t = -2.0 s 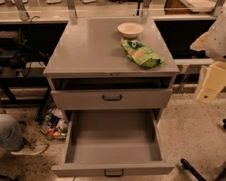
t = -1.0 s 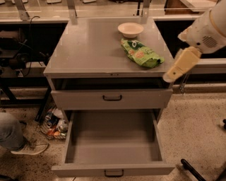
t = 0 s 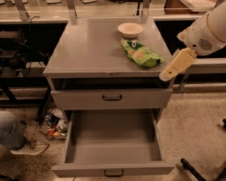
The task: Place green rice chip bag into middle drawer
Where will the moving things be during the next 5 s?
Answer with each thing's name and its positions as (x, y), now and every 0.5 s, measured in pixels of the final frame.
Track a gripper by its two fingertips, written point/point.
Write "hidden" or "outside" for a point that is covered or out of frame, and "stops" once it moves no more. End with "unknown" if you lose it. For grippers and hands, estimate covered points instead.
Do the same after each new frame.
green rice chip bag: (142, 54) (142, 54) (142, 54) (142, 54) (142, 54) (142, 54) (143, 54) (147, 55) (151, 57) (151, 59) (154, 84)
robot gripper: (161, 78)/(164, 69) (147, 64)/(150, 57) (133, 56)/(138, 48) (125, 55)/(131, 46) (125, 59)/(133, 49) (128, 60)/(135, 51) (134, 58)/(138, 53) (144, 59)/(146, 54) (149, 60)/(151, 55) (149, 63)/(151, 58) (152, 89)/(154, 83)

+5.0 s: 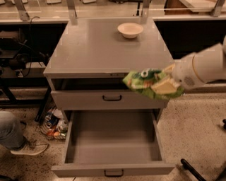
green rice chip bag: (154, 84) (152, 100) (143, 115) (126, 130) (110, 136) (102, 135) (101, 132) (100, 128) (100, 128) (101, 130) (103, 131)
robot gripper: (152, 89)/(154, 83) (152, 105)/(153, 99) (143, 119)/(145, 114) (126, 134)/(128, 129) (110, 140)/(112, 135) (103, 138)/(105, 133) (101, 136)/(103, 131) (100, 132)/(102, 127) (99, 131)/(102, 127) (100, 133)/(102, 128) (101, 134)/(105, 129)

